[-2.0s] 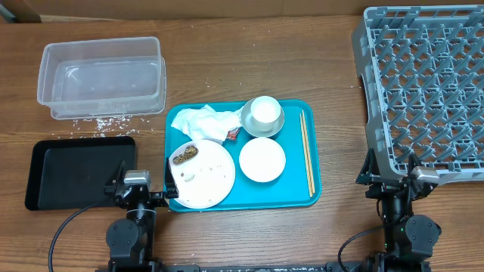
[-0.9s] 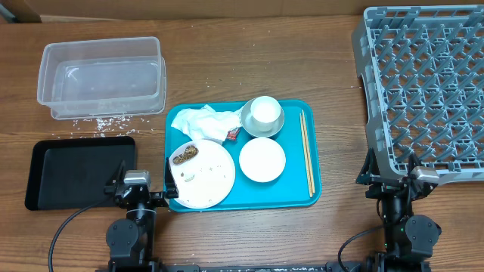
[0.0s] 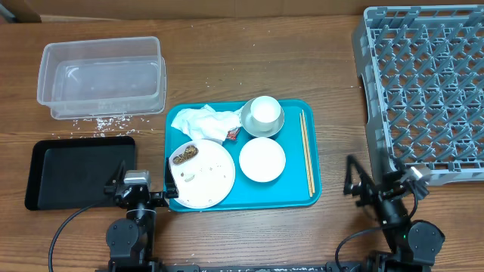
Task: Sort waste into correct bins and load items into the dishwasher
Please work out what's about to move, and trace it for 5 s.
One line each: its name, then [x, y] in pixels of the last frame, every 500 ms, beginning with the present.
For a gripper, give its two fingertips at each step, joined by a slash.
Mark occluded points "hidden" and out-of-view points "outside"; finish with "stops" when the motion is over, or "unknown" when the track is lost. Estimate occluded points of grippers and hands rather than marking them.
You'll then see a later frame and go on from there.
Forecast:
small white dish: [262, 159] [262, 159] [262, 159] [262, 159] [262, 159] [262, 159] [262, 159] [263, 160] [264, 161] [266, 162] [271, 166]
robot's right gripper: [348, 156]/[376, 148] [352, 181]/[341, 165] [349, 160]/[349, 161] [319, 124]/[353, 133] [253, 149]/[293, 146] [222, 139]/[261, 142] [226, 148]/[259, 155] [235, 146]/[261, 153] [243, 151]/[258, 155] [246, 158]/[256, 160] [256, 164]/[256, 164]

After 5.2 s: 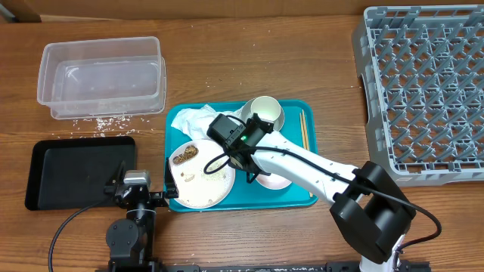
small white dish: [273, 167] [315, 131] hidden hidden hidden hidden hidden hidden hidden hidden hidden
robot's right gripper: [254, 162]/[254, 162] [295, 116]/[296, 116] [455, 57]/[455, 57] outside outside outside outside outside outside outside outside

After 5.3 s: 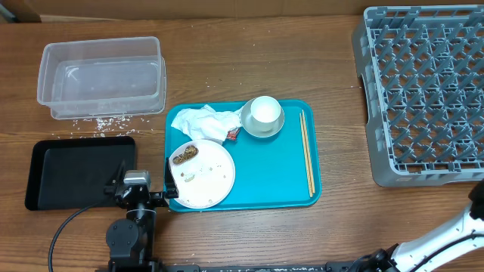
white cup: [265, 113] [265, 113] [265, 113] [265, 113] [267, 105] [269, 97] [370, 65] [470, 83] [476, 89] [472, 90] [475, 100]
robot's right gripper: outside [452, 64]/[455, 80] [284, 88]/[314, 92] [242, 107]/[260, 106] [251, 116]/[258, 115] [252, 103]/[253, 103] [380, 50]/[380, 50] outside outside outside outside

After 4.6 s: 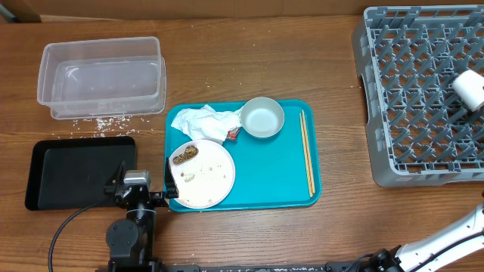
white cup: [471, 90] [476, 103] [479, 120] [479, 128] [479, 128] [479, 128] [479, 129] [477, 132] stops
robot's right gripper: outside outside outside outside outside outside outside outside outside outside [301, 62]/[330, 64]

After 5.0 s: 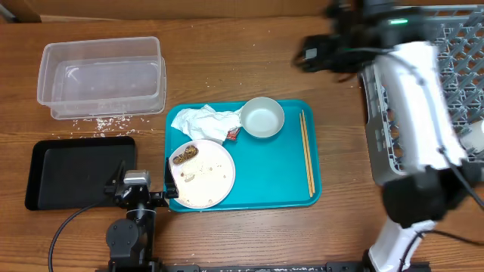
grey bowl: [262, 118] [262, 118] [268, 120] [273, 122] [311, 108] [452, 38] hidden hidden [482, 48] [482, 63] [482, 68]
robot's right gripper: [292, 64]/[321, 66] [242, 106]/[255, 107] [247, 115]/[257, 116] [253, 121]/[258, 122] [261, 105]/[261, 105] outside outside outside outside outside outside

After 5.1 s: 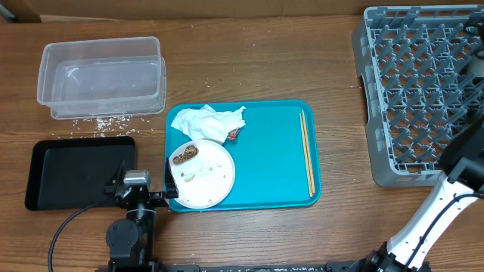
wooden chopstick: [306, 155] [306, 155] [306, 155] [306, 155] [306, 155] [305, 155] [302, 145] [340, 101] [393, 57] hidden hidden
robot's right gripper: outside outside outside [317, 74]/[354, 87] [295, 136]/[308, 136] [293, 146]/[304, 145] [295, 147]/[295, 147] [338, 63]/[338, 63] [415, 38]/[415, 38] [375, 60]/[404, 62] [356, 68]/[380, 77]

